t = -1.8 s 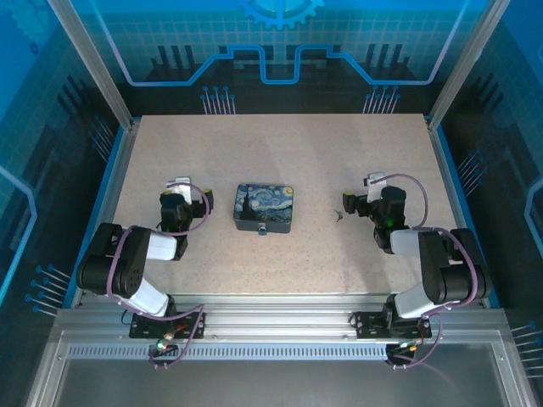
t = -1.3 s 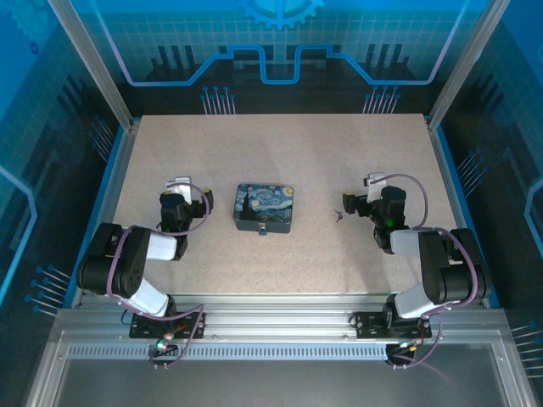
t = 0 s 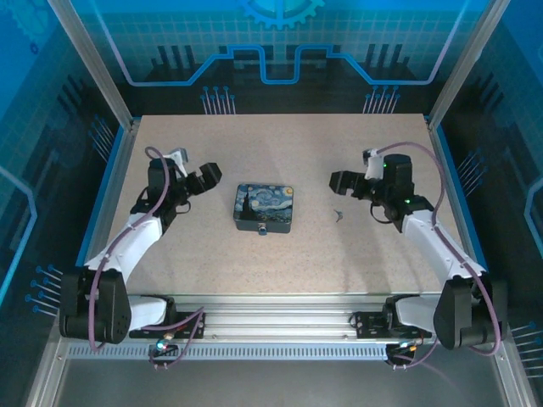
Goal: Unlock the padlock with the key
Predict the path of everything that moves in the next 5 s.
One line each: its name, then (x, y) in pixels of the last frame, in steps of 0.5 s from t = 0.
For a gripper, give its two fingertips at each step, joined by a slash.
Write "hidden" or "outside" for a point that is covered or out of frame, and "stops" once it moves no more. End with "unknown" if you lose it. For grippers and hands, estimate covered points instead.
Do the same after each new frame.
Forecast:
Starry Night tin box: (264, 208) (268, 207) (272, 204) (276, 196) stops
small keys on a ring: (339, 215) hidden hidden hidden (339, 215) (339, 215) (339, 215) (339, 215) (340, 216) hidden (317, 191)
small metal padlock: (262, 231) (266, 231) (271, 228) (276, 220) stops
robot's left gripper: (194, 179)/(217, 169) (228, 210)/(244, 201) (246, 214)/(259, 206) (249, 203)/(263, 194) (251, 205)/(266, 196) (239, 202)/(256, 193) (242, 227)/(259, 222) (243, 232)/(260, 226) (244, 232)/(261, 226) (246, 222)/(263, 217) (267, 195)/(278, 191)
robot's right gripper: (332, 177)/(353, 180) (299, 212)/(315, 215) (287, 209)/(300, 212) (289, 201)/(303, 205) (291, 202)/(308, 206) (323, 205)/(340, 207) (335, 214)/(345, 214) (338, 214)/(346, 214) (339, 212)/(340, 212) (339, 191)/(340, 191) (321, 191)/(321, 191)

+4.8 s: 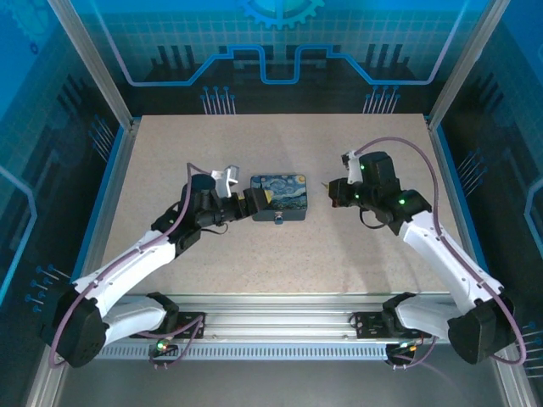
small keys on a ring: (327, 186) (306, 197) (304, 199) (302, 200) (297, 202) (297, 204) (299, 204) (299, 204) (299, 204) (299, 196) (300, 187)
robot's left gripper: (257, 202)/(270, 197) (286, 195)/(296, 192) (294, 195)/(300, 194) (300, 193)/(300, 193) (293, 193)/(293, 193) (294, 198)/(295, 198) (297, 198)/(297, 198) (298, 199)/(298, 199) (297, 198)/(297, 198) (285, 193)/(294, 193) (263, 192)/(280, 183)
robot's right gripper: (330, 188)/(331, 188) (306, 198)/(307, 198) (305, 197)/(306, 197) (304, 198)/(308, 196) (317, 203)/(327, 202) (306, 201)/(309, 197) (302, 203)/(304, 201) (301, 202)/(302, 200) (301, 202)/(301, 202) (304, 204)/(304, 204) (314, 188)/(314, 187)

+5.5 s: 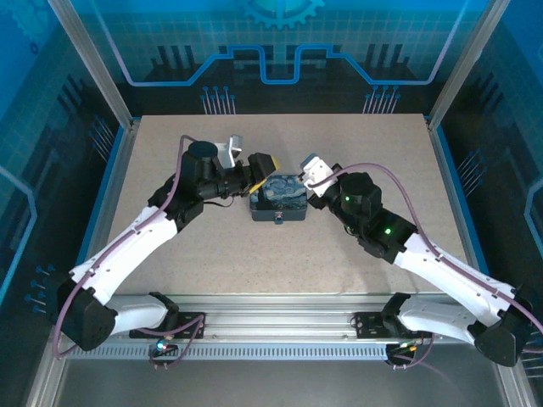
small keys on a ring: (300, 177) (295, 166) (290, 159) (287, 163) (286, 164) (283, 170) (282, 187) stops
robot's left gripper: (265, 177)/(278, 165) (272, 168)/(282, 154) (277, 164)/(285, 150) (283, 161)/(287, 154) (285, 157)/(285, 157) (280, 163)/(280, 163) (277, 179)/(277, 179) stops
robot's right gripper: (308, 166)/(308, 166) (301, 158)/(302, 158) (295, 161)/(296, 161) (291, 165)/(291, 164) (291, 164)/(292, 164) (311, 175)/(326, 165) (298, 191)/(305, 189) (288, 182)/(290, 183) (283, 187)/(284, 187) stops

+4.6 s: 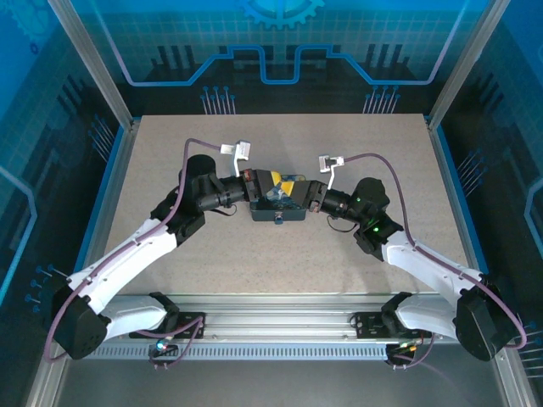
Starry Night tin box: (278, 198) (278, 198) (278, 198) (278, 197) (279, 197) (279, 196) (283, 192) (284, 190) stops
small keys on a ring: (281, 185) (283, 183) (295, 178) (307, 169) hidden hidden hidden hidden hidden hidden hidden
small metal padlock: (278, 220) (278, 220) (278, 220) (278, 220) (278, 220) (278, 219) (283, 215) (284, 213) (284, 213) (286, 211) (292, 210)
robot's left gripper: (280, 177)/(280, 177) (278, 176)/(280, 175) (262, 193)/(278, 192) (260, 225)/(282, 226) (268, 219)/(291, 224) (273, 221)/(295, 226) (278, 215)/(299, 221) (285, 214)/(301, 220) (277, 214)/(296, 219) (278, 210)/(301, 218) (288, 211)/(308, 220)
robot's right gripper: (283, 185)/(284, 185) (285, 185)/(285, 185) (304, 183)/(304, 183) (309, 167)/(310, 167) (299, 155)/(300, 155) (296, 161)/(297, 161) (296, 165)/(296, 165) (292, 169)/(292, 169) (292, 169)/(292, 169) (290, 170)/(290, 170) (287, 172)/(288, 172)

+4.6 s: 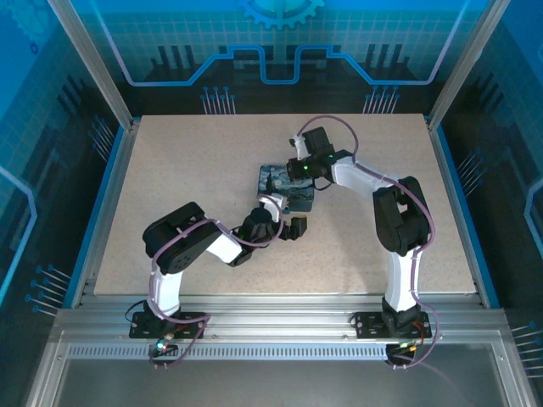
Starry Night tin box: (286, 188) (288, 187) (288, 187) (290, 185) (292, 184) stops
small metal padlock: (287, 210) (294, 210) (291, 209) (294, 207) (297, 205) (300, 203) (299, 203) (298, 204) (297, 204) stops
robot's left gripper: (281, 209)/(304, 217) (289, 211)/(308, 220) (286, 208)/(307, 216) (291, 206)/(305, 211) (293, 206)/(307, 211) (295, 207)/(309, 211) (298, 207)/(311, 211) (291, 207)/(309, 212) (285, 210)/(304, 215) stops
robot's right gripper: (289, 170)/(289, 170) (287, 173)/(288, 172) (288, 175)/(288, 175) (288, 174)/(288, 174) (288, 174)/(289, 174) (289, 176)/(290, 176) (290, 174)/(290, 174) (295, 173)/(295, 173) (305, 141)/(306, 141) (306, 157)/(307, 157) (309, 163)/(310, 163)

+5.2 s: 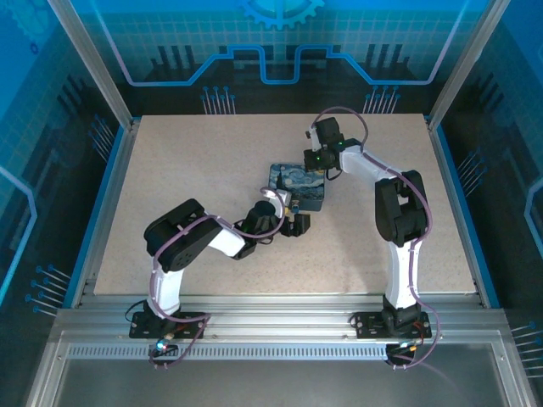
robot's left gripper: (287, 209)/(308, 216) (295, 208)/(312, 215) (300, 210)/(315, 216) (301, 209)/(318, 215) (301, 208)/(318, 213) (301, 208)/(313, 211) (305, 210)/(317, 213) stops
robot's right gripper: (309, 163)/(309, 163) (309, 161)/(309, 161) (308, 162)/(309, 162) (308, 163)/(309, 162) (303, 164)/(304, 164) (298, 168)/(298, 168) stops

